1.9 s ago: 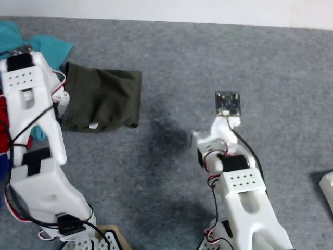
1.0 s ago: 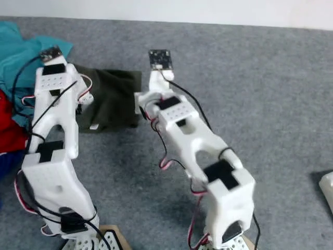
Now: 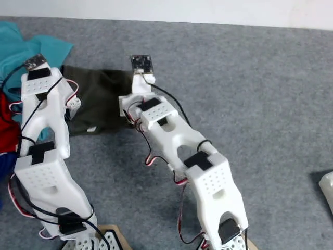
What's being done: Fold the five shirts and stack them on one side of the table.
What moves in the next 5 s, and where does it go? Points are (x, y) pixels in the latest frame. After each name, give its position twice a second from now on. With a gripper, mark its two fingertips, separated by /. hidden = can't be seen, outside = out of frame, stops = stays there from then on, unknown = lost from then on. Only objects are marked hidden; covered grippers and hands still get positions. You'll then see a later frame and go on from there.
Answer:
folded dark olive shirt: (99, 100) (98, 100) (136, 99) (221, 85) (293, 103) (317, 137) (314, 149) (321, 170) (325, 181) stops
left gripper: (63, 117)/(68, 115) (63, 117)/(68, 115) (57, 108)/(63, 106) (69, 111)/(74, 110) (82, 113)/(87, 111) (85, 113)/(91, 111) (86, 116)/(92, 114) stops
right gripper: (121, 102)/(143, 104) (130, 101)/(135, 101) (171, 91)/(176, 90) (258, 72)/(263, 73) (332, 107)/(332, 110) outside outside outside outside outside outside

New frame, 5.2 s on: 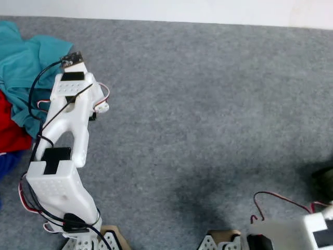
teal shirt: (32, 74) (32, 74) (32, 74) (32, 74) (32, 74) (32, 74) (32, 74) (61, 80) (111, 102) (128, 120) (127, 120)
left gripper: (86, 116)/(92, 115) (36, 96)/(43, 94) (15, 102)/(21, 100) (14, 115)/(30, 108) (19, 117)/(47, 106) (23, 119)/(49, 106) (30, 120)/(40, 115) (87, 115)/(92, 115) (142, 110)/(163, 121) (130, 101)/(173, 119) (108, 98)/(146, 106)
right gripper: outside outside (284, 145)/(307, 151) (258, 149)/(286, 154) (256, 152)/(282, 155) (253, 155)/(280, 157) (251, 159)/(277, 160) (247, 161)/(273, 164) (242, 160)/(266, 163) (225, 157)/(249, 157) (200, 155)/(224, 153)

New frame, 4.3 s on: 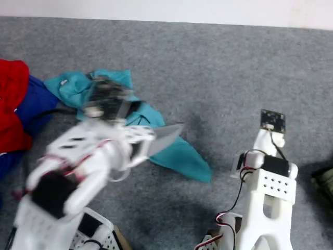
teal shirt: (128, 120) (127, 120) (126, 119) (125, 119) (143, 113) (159, 109) (164, 110) (164, 110) (164, 110) (164, 110) (163, 113)
left gripper: (139, 103)/(184, 124) (117, 100)/(157, 111) (94, 97)/(130, 98) (72, 94)/(103, 85) (90, 87)/(108, 83) (107, 85)/(117, 84) (118, 104)/(135, 104) (120, 127)/(139, 130) (132, 130)/(158, 136) (138, 129)/(148, 132) (115, 103)/(121, 105)
right gripper: (235, 158)/(259, 159) (210, 156)/(234, 155) (185, 154)/(209, 150) (161, 152)/(184, 145) (203, 130)/(216, 128) (235, 112)/(242, 115) (228, 115)/(245, 121) (221, 122)/(245, 131) (221, 122)/(245, 132) (221, 122)/(245, 132) (219, 124)/(242, 133)

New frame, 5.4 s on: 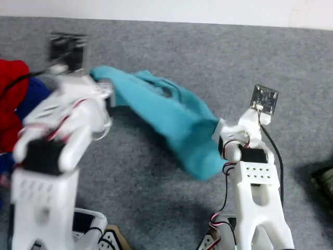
teal shirt: (161, 116) (143, 130) (142, 131) (141, 131) (141, 131) (140, 131) (139, 130) (140, 129) (141, 128) (142, 126) (141, 122)
left gripper: (92, 78)/(98, 79) (77, 83)/(83, 83) (74, 92)/(80, 91) (69, 98)/(75, 96) (69, 98)/(75, 96) (71, 96)/(76, 94) (69, 90)/(74, 87) (69, 88)/(74, 85) (72, 91)/(77, 88) (74, 93)/(80, 91) (75, 95)/(80, 92)
right gripper: (216, 125)/(239, 134) (214, 126)/(238, 135) (180, 144)/(204, 141) (170, 160)/(194, 152) (177, 154)/(201, 147) (178, 155)/(201, 148) (181, 152)/(200, 146) (184, 152)/(200, 146) (179, 160)/(198, 152) (175, 167)/(196, 157) (180, 154)/(197, 146)

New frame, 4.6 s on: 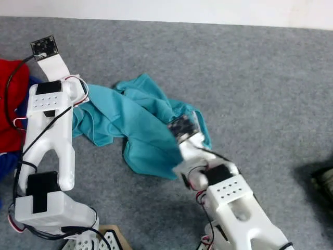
teal shirt: (143, 126) (141, 121) (139, 116) (139, 111) (142, 114) stops
right gripper: (174, 169)/(195, 158) (182, 150)/(197, 143) (189, 132)/(199, 128) (199, 116)/(205, 115) (191, 125)/(212, 126) (180, 141)/(203, 139) (161, 141)/(185, 134) (156, 143)/(179, 134) (160, 148)/(183, 139) (163, 153)/(186, 143) (165, 152)/(187, 143)

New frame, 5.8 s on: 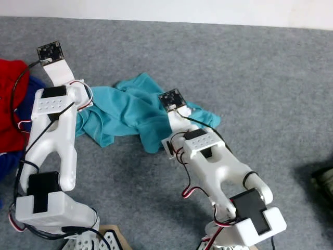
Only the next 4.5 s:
teal shirt: (141, 114) (141, 111) (129, 104) (126, 101) (107, 94) (115, 101) (123, 109) (124, 103) (122, 106) (122, 121)
left gripper: (79, 97)/(84, 95) (79, 85)/(84, 83) (58, 71)/(65, 68) (24, 69)/(30, 66) (0, 50)/(2, 47) (3, 51)/(7, 48) (6, 53)/(12, 49) (6, 47)/(15, 44) (20, 52)/(29, 51) (41, 82)/(50, 81)
right gripper: (180, 138)/(185, 136) (194, 134)/(200, 132) (197, 121)/(203, 120) (224, 101)/(230, 102) (254, 79)/(262, 80) (252, 70)/(260, 70) (250, 60)/(258, 60) (237, 40)/(245, 40) (206, 51)/(214, 51) (176, 101)/(193, 96)

